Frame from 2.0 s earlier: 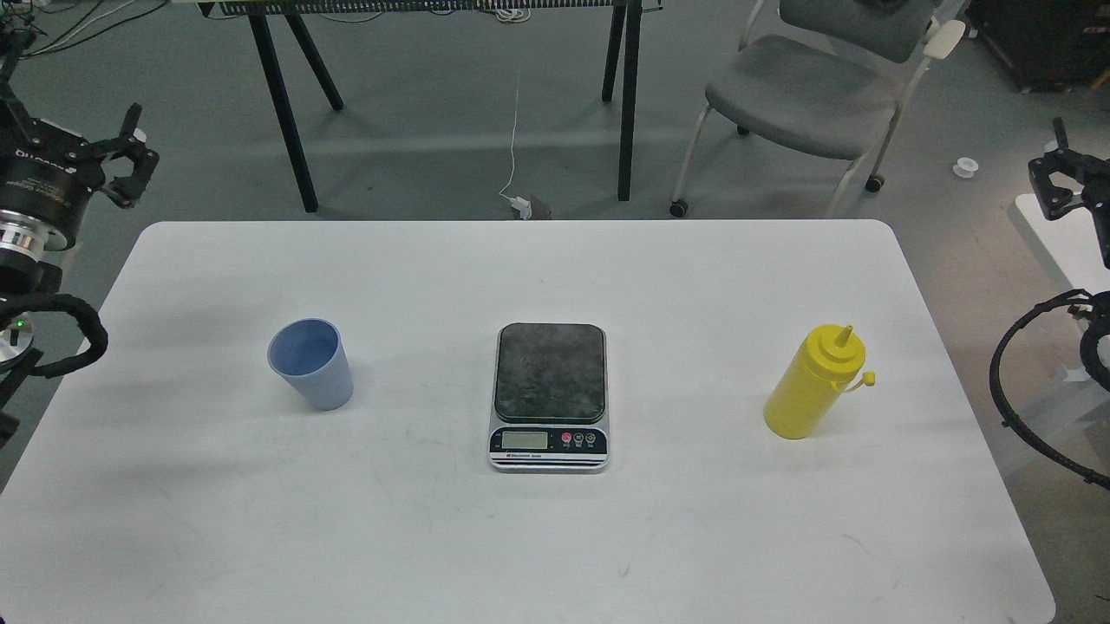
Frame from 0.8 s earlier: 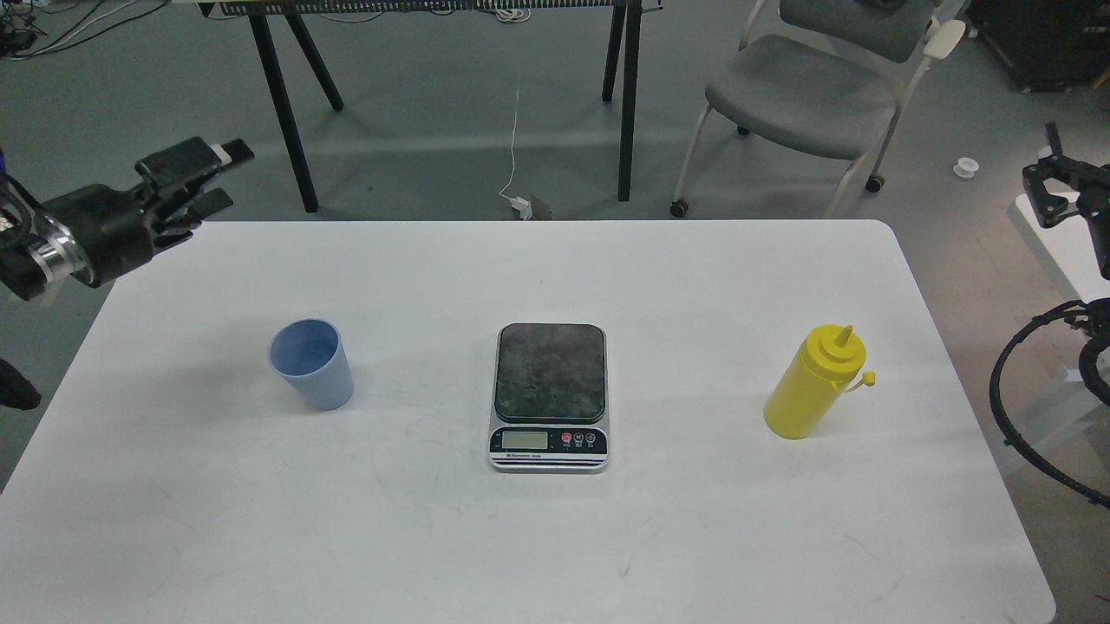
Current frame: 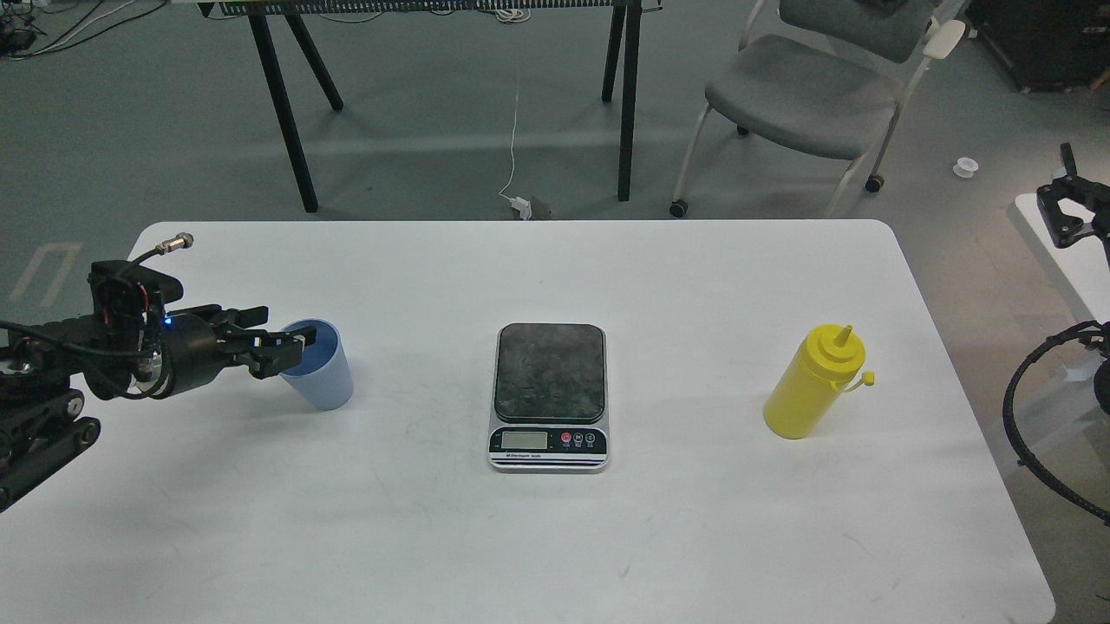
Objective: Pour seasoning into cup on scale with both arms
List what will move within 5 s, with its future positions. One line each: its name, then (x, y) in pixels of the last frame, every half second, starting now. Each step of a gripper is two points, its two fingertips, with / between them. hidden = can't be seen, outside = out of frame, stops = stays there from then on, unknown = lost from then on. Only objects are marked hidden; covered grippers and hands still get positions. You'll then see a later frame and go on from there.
blue plastic cup: (312, 364) (312, 364) (355, 311) (506, 332) (566, 348) (556, 343) stops
robot's left gripper: (309, 334)/(277, 320) (286, 341)/(282, 339) (324, 293)/(323, 293) (524, 259)/(523, 258) (549, 316)/(547, 313) (552, 322)/(535, 303) (569, 305)/(531, 270) (587, 79)/(540, 109) outside outside outside
robot's right gripper: outside/(1074, 145) outside/(1077, 149) outside/(1096, 153) outside outside outside outside outside outside (1049, 413)/(958, 434) (861, 395)/(788, 419)

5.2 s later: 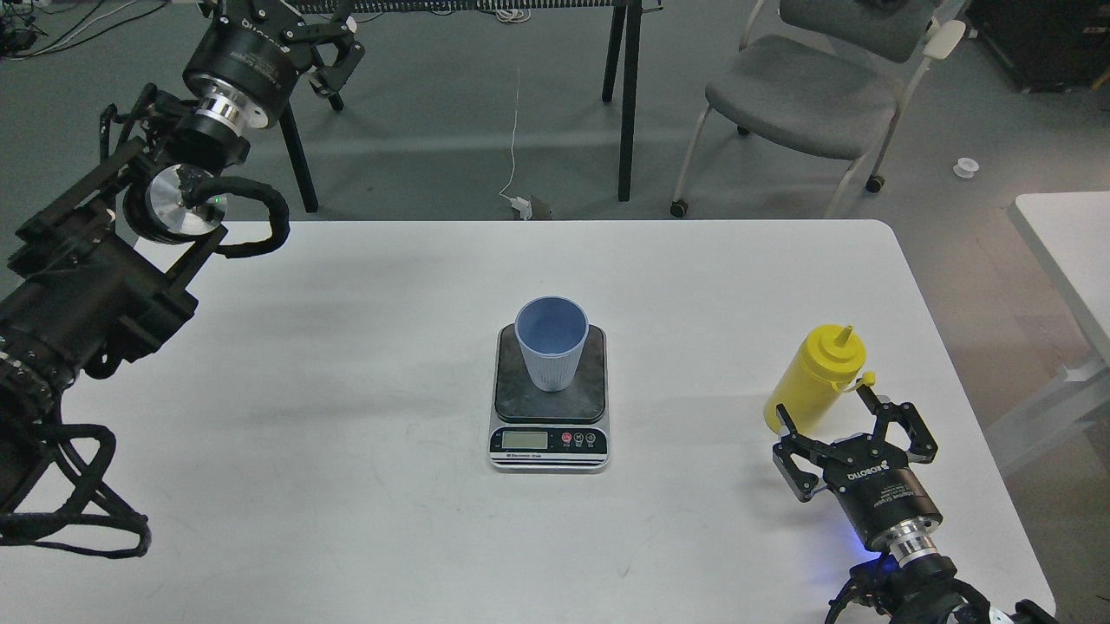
yellow squeeze bottle: (813, 381) (817, 377) (822, 368) (821, 345) (793, 230) (766, 116) (630, 139) (530, 201) (539, 201) (633, 167) (755, 120)
robot's left gripper: outside outside/(341, 2) outside/(331, 3) outside outside/(304, 9) outside/(279, 23) outside/(267, 37) outside/(271, 37) outside/(270, 37) outside/(278, 25) outside/(286, 29)
robot's right gripper: (859, 383)/(785, 406) (860, 378)/(789, 395) (858, 352)/(794, 364) (835, 326)/(804, 332) (946, 174)/(908, 190) (777, 62)/(761, 92) (556, 134)/(575, 141) (492, 228)/(514, 215) (499, 225)/(522, 213) (565, 186)/(586, 180) (728, 91)/(730, 116)

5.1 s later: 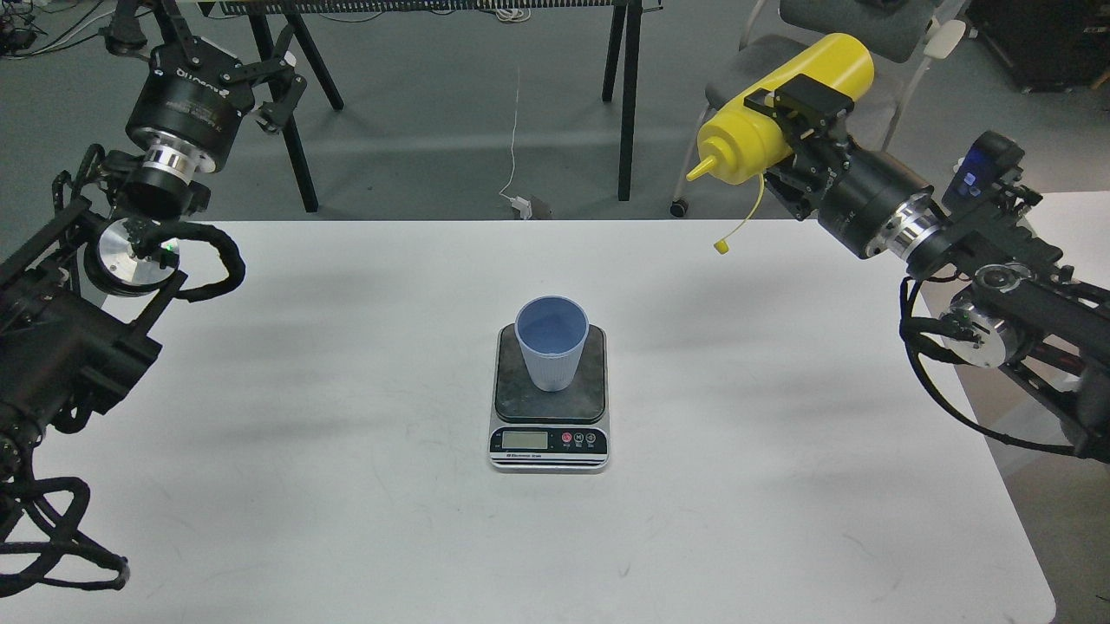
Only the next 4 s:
yellow squeeze bottle: (784, 109) (834, 205) (812, 335) (807, 366) (808, 380) (810, 393) (832, 401) (843, 406) (843, 406)
robot's left gripper: outside/(285, 28) outside/(293, 32) outside/(297, 44) outside/(306, 48) outside/(306, 52) outside/(311, 46) outside/(307, 45) outside/(299, 40) (203, 21)/(292, 75)
robot's right gripper: (757, 89)/(752, 119) (829, 175)/(801, 202) (815, 304)/(784, 319) (811, 334)/(777, 347) (822, 352)/(785, 366) (836, 359)/(783, 378) (872, 382)/(798, 405) (924, 432)/(848, 460) outside/(1013, 244)

